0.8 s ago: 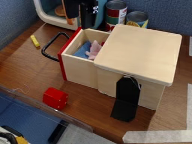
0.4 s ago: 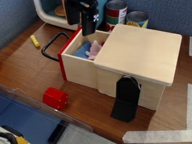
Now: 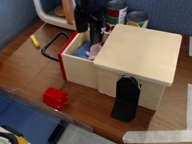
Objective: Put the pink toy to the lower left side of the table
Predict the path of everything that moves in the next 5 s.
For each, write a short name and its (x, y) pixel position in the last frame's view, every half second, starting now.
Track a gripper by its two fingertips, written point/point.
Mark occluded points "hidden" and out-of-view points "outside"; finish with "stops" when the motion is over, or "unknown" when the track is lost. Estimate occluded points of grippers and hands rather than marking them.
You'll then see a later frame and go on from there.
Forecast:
pink plush toy: (96, 51) (96, 51) (96, 50) (96, 49) (96, 29) (67, 18) (27, 29) (4, 62) (0, 80) (1, 83) (10, 80)
black robot gripper: (96, 44)/(82, 32) (96, 49)/(86, 39) (96, 49)/(91, 43) (96, 48)/(93, 44) (92, 23)/(89, 20) (62, 10)/(60, 7) (25, 19)/(23, 16) (4, 52)/(4, 49) outside outside (4, 75)/(4, 71)

